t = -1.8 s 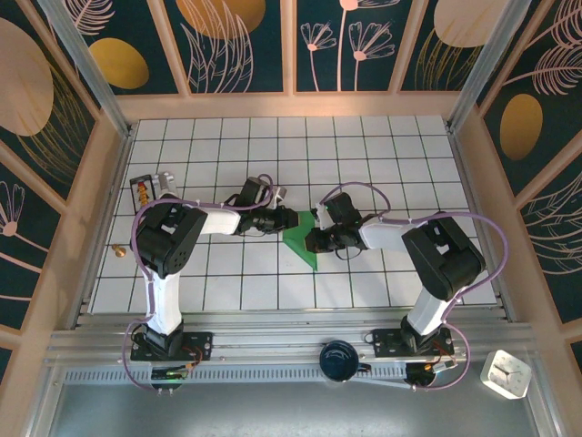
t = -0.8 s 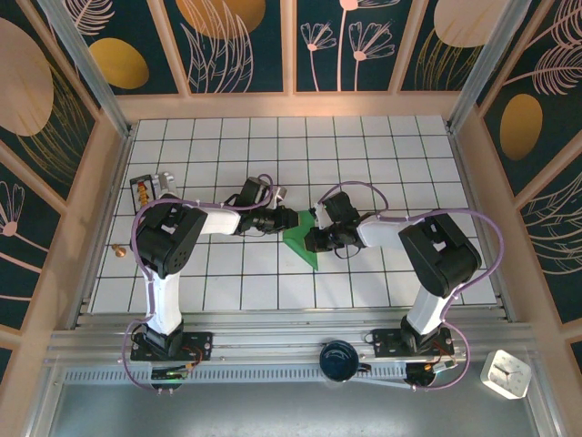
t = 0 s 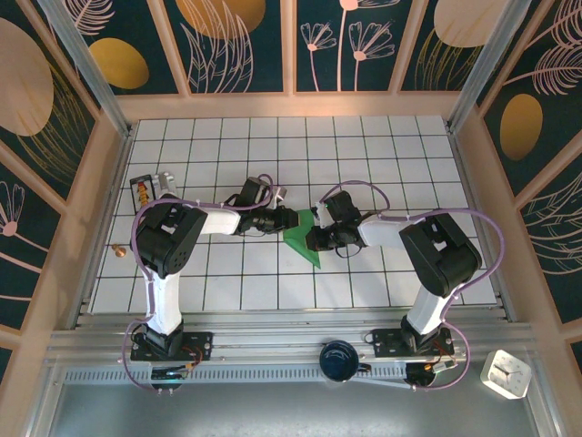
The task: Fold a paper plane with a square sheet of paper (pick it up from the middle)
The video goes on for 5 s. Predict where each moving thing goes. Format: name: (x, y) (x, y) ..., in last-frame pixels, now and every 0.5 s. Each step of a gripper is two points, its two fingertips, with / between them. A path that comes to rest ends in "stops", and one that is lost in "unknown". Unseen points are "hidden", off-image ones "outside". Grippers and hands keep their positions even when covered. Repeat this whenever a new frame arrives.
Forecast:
robot's left gripper: (297, 224)/(301, 222) (297, 224)/(301, 222) (297, 224)/(301, 222) (297, 224)/(302, 222) (297, 223)/(302, 221) (293, 212)/(300, 209) (301, 249)/(301, 249) (302, 250)/(302, 250) (306, 256)/(306, 256) (309, 254)/(309, 254) (310, 259)/(310, 259)

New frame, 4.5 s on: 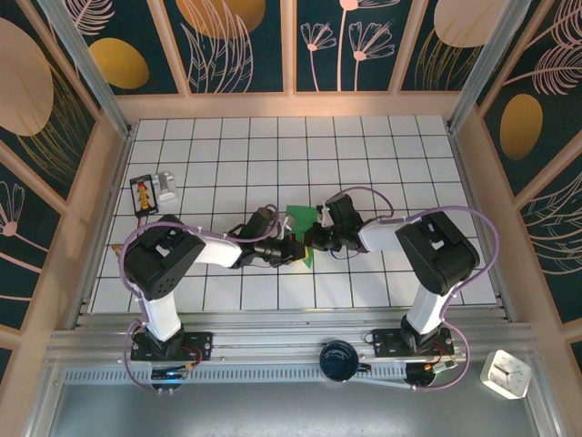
robot's left gripper: (309, 254)/(309, 254) (310, 259)/(310, 259) (310, 261)/(310, 261) (314, 265)/(314, 265) (314, 267)/(314, 267) (302, 240)/(302, 240) (297, 242)/(297, 242) (295, 237)/(296, 237) (293, 237)/(293, 237) (285, 231)/(285, 231) (291, 228)/(292, 228)

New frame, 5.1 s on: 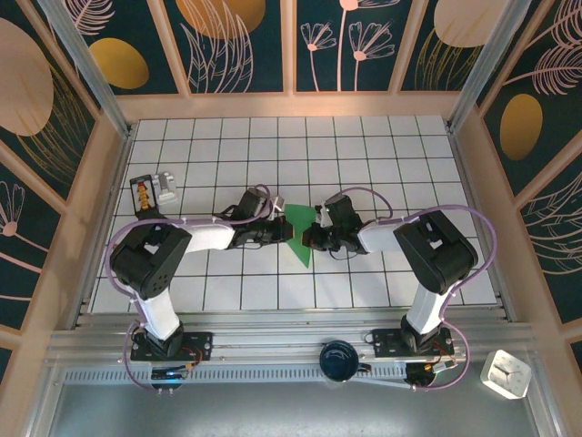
robot's right gripper: (302, 237)/(302, 238) (302, 238)/(302, 238) (302, 237)/(303, 237) (312, 239)/(316, 240) (287, 246)/(290, 246) (292, 252)/(293, 252) (294, 254)/(294, 254) (301, 262)/(301, 262) (299, 253)/(299, 253) stops

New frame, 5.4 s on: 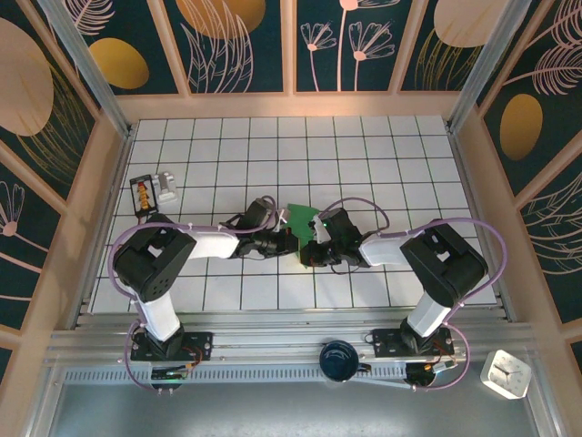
robot's left gripper: (300, 246)/(300, 246) (299, 248)/(299, 248) (300, 247)/(300, 247) (292, 238)/(292, 238) (283, 227)/(284, 227) (277, 230)/(283, 228) (281, 235)/(289, 232) (286, 237)/(294, 234) (288, 237)/(296, 233) stops
robot's right gripper: (300, 255)/(300, 255) (300, 255)/(300, 255) (301, 255)/(301, 255) (301, 255)/(301, 255) (302, 255)/(302, 255) (312, 242)/(315, 242) stops

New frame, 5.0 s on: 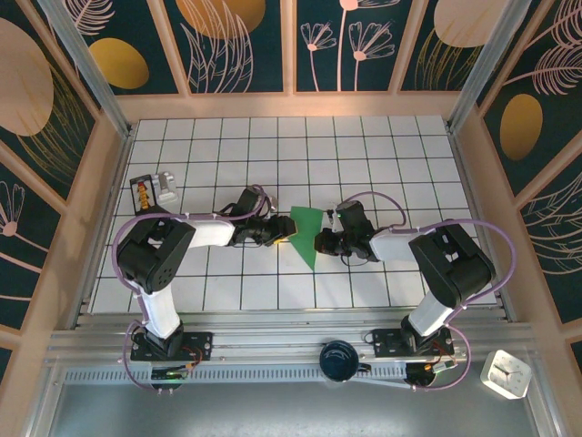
green folded paper: (306, 234) (306, 233) (306, 233) (305, 233) (300, 235) (299, 236) (299, 236) (298, 235) (294, 236) stops
robot's left gripper: (288, 235)/(297, 230) (289, 234)/(298, 229) (289, 233)/(292, 232) (289, 231)/(289, 231) (285, 229)/(285, 229) (283, 231)/(283, 231) (284, 229)/(284, 229) (284, 230)/(284, 230) (283, 233)/(283, 233) (286, 235)/(286, 235) (287, 235)/(287, 235)
robot's right gripper: (315, 240)/(315, 240) (315, 240)/(315, 240) (314, 240)/(314, 240) (313, 240)/(315, 240) (300, 239)/(308, 237) (283, 245)/(295, 241) (285, 250)/(299, 246) (288, 245)/(301, 242) (290, 243)/(302, 240) (293, 241)/(302, 239) (296, 240)/(300, 239)

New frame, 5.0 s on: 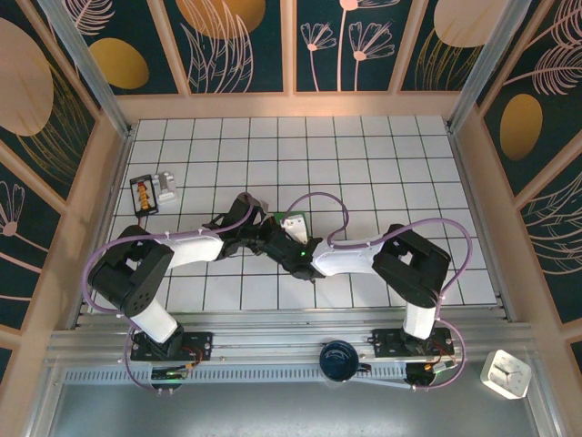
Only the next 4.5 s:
green folded paper: (290, 238) (290, 238) (292, 239) (297, 239) stops
robot's right gripper: (296, 240)/(301, 239) (298, 239)/(299, 239) (302, 239)/(303, 239) (307, 241)/(307, 241) (308, 244)/(308, 244) (311, 246)/(311, 246) (313, 245)/(313, 245) (312, 246)/(312, 246) (309, 244)/(309, 244) (305, 243)/(305, 243)

